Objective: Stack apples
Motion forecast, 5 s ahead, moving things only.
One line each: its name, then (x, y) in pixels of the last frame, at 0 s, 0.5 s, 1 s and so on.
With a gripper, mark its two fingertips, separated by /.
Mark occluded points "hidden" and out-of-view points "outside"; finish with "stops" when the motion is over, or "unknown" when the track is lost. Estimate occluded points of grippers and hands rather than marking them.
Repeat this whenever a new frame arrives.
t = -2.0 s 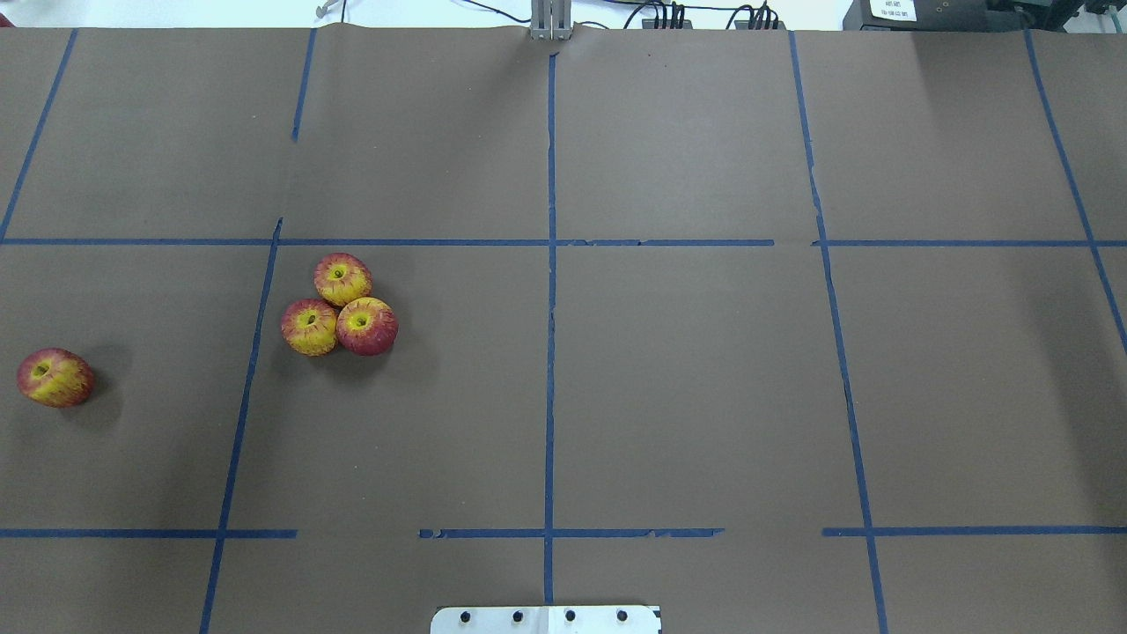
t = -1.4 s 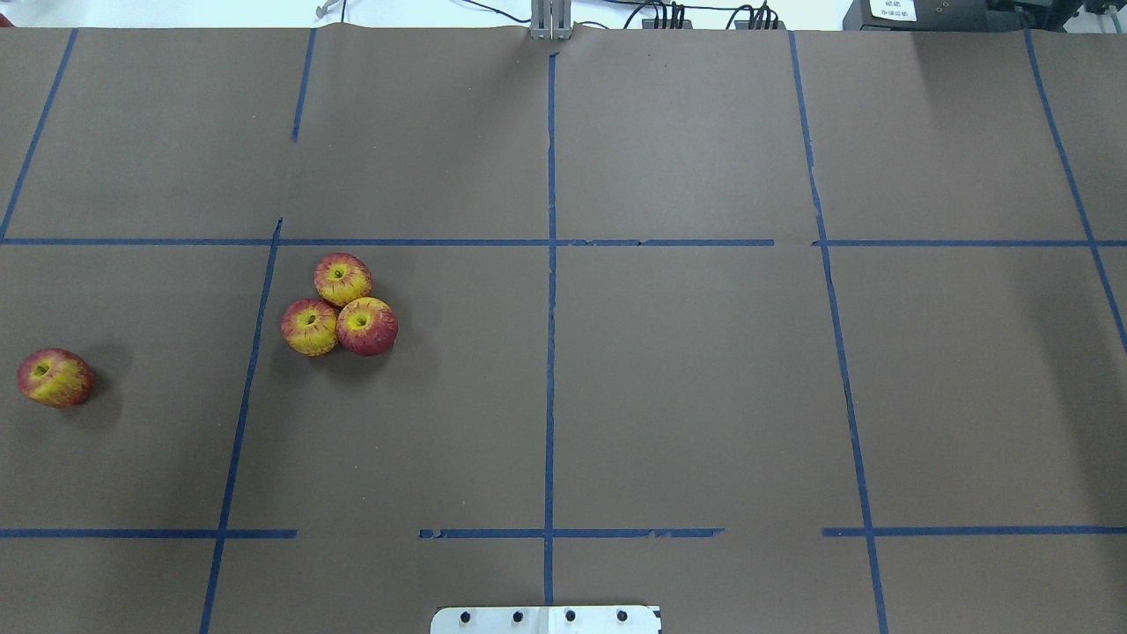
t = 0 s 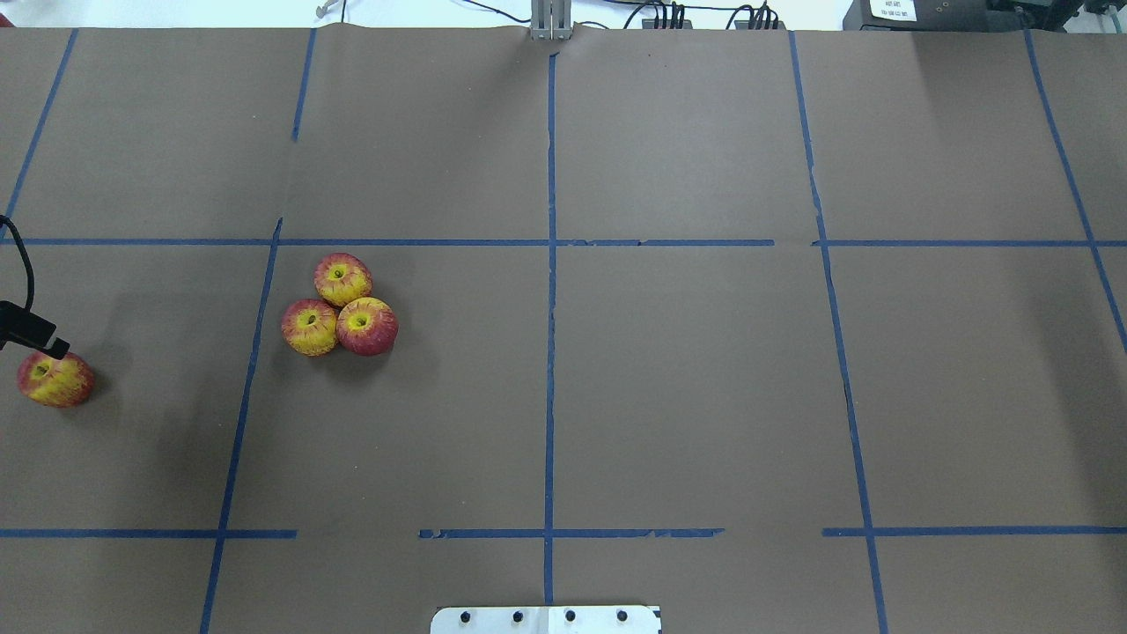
red-yellow apple: (56, 379) (56, 379) (56, 379) (69, 371) (135, 330) (201, 289) (262, 289) (307, 300) (314, 292) (320, 293) (324, 296)
robot's left gripper: (9, 342)/(64, 352) (19, 358)/(75, 368) (30, 369)/(83, 380) (38, 373)/(86, 384) (36, 343)/(80, 352) (163, 279)/(213, 270) (269, 309)/(320, 298) (291, 311)/(341, 302) (298, 300)/(348, 291) stops

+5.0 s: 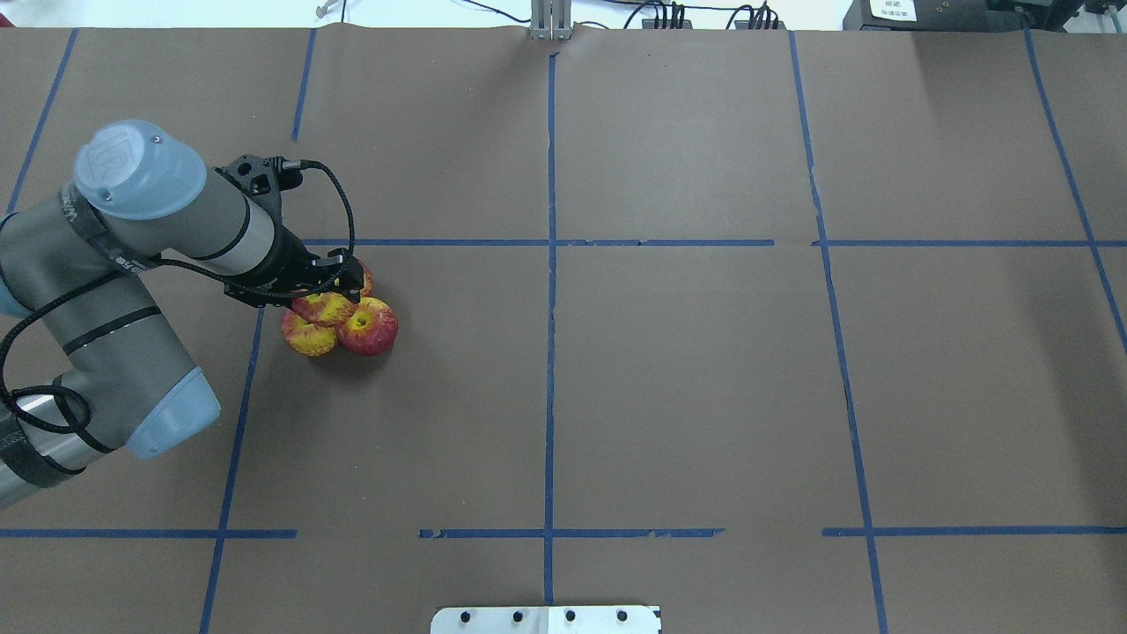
robot's left gripper: (304, 305)/(354, 297) (298, 307)/(357, 297) (289, 300)/(355, 290) (200, 254)/(273, 241) (38, 225)/(117, 230) outside outside outside outside outside outside

